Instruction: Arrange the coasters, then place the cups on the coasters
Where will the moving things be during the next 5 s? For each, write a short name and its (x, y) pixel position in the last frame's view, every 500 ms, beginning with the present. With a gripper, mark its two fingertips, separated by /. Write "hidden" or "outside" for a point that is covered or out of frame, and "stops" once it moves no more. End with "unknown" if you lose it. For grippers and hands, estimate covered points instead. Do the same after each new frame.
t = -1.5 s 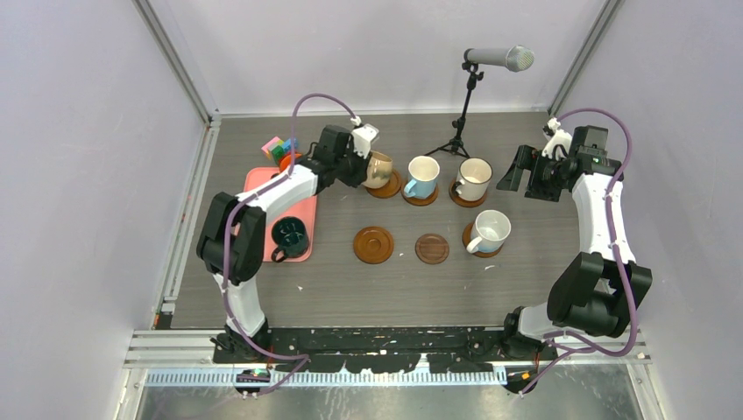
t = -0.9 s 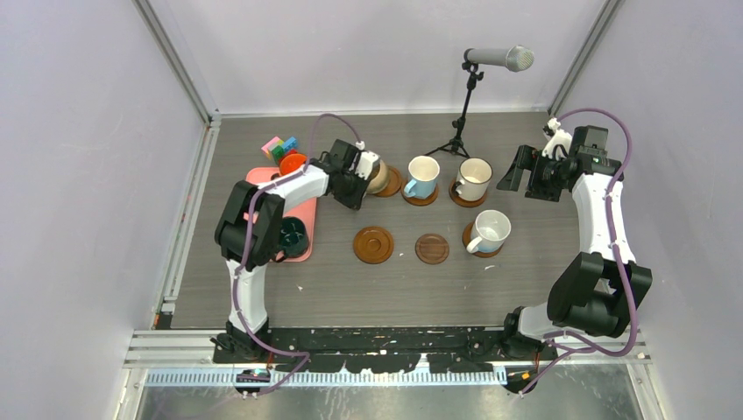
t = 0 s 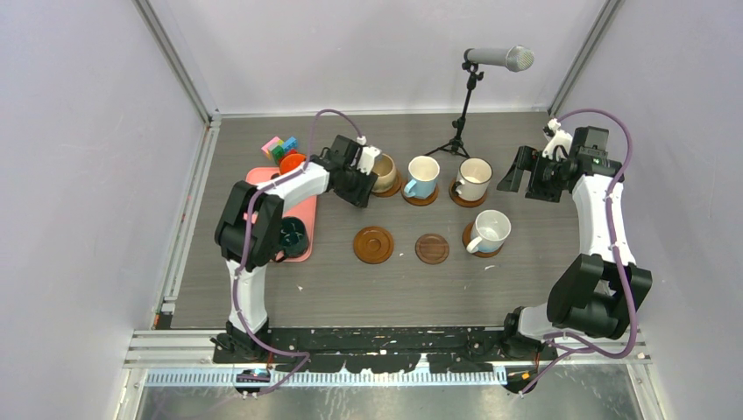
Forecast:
robot's left gripper: (355, 197)/(367, 204) (358, 184)/(370, 191) (365, 190)/(368, 192) (369, 188)/(372, 191) (370, 186)/(374, 189) (360, 192)/(364, 194) (349, 196)/(353, 199) (351, 196)/(355, 198) (349, 195)/(358, 201) (333, 187)/(357, 204) (257, 163)/(284, 180)

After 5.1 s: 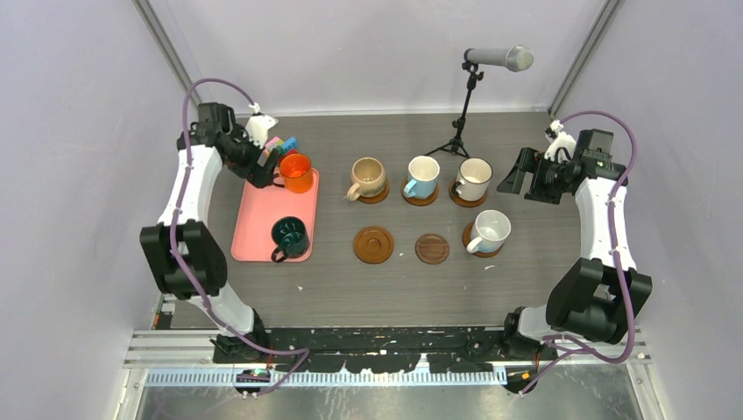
orange mug: (295, 173) (296, 172) (298, 172) (301, 155) (304, 138) (346, 149) (418, 201) (440, 232) (437, 238) stops
robot's left gripper: (250, 165)/(274, 182) (270, 169)/(282, 186) (283, 177)/(286, 184) (284, 181)/(286, 184) (273, 158)/(277, 159) (341, 157)/(345, 160) (407, 214)/(410, 218) (421, 241)/(425, 245) (421, 251)/(425, 254) stops
robot's right gripper: (499, 188)/(525, 195) (499, 189)/(524, 196) (499, 188)/(524, 196) (499, 189)/(524, 197) (499, 190)/(524, 198) (504, 189)/(531, 198) (511, 186)/(539, 198) stops

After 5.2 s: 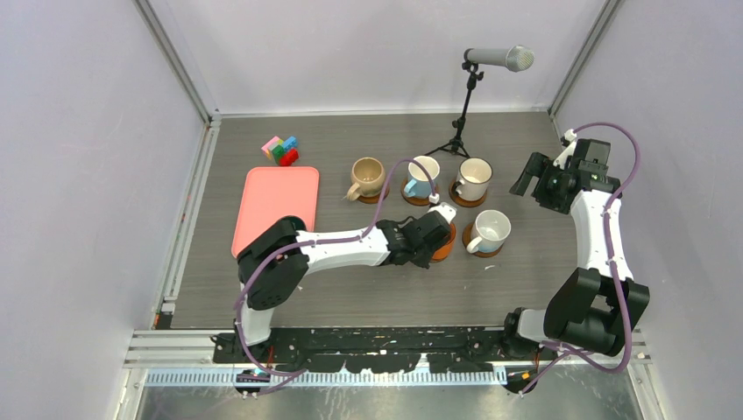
dark green mug: (290, 237) (290, 237) (290, 237) (290, 237) (290, 237) (290, 237) (291, 233) (291, 220) (304, 214) (351, 226) (373, 245)
robot's left gripper: (422, 252)/(426, 255) (419, 251)/(425, 255) (404, 246)/(430, 266) (368, 202)/(395, 226) (264, 203)/(291, 224) (255, 254)/(276, 270) (266, 243)/(279, 251) (274, 239)/(277, 241) (279, 223)/(283, 225) (339, 243)/(342, 247) (351, 256)/(354, 259)

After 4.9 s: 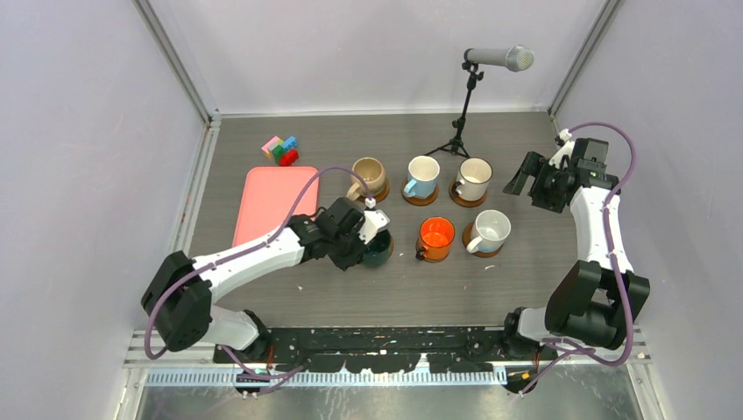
robot's left gripper: (351, 257)/(354, 261) (352, 253)/(355, 256) (354, 250)/(358, 255) (352, 248)/(365, 262) (347, 251)/(363, 269) (284, 199)/(305, 216) (296, 217)/(301, 219) (304, 222)/(307, 224) (313, 220)/(316, 223) (293, 193)/(318, 204) (252, 163)/(281, 169)
robot's right gripper: (506, 190)/(532, 202) (506, 190)/(533, 202) (506, 190)/(533, 202) (506, 190)/(533, 202) (506, 190)/(533, 202) (503, 190)/(529, 201) (503, 190)/(529, 201) (503, 190)/(529, 200) (503, 190)/(529, 200) (504, 188)/(531, 197) (475, 182)/(503, 183)

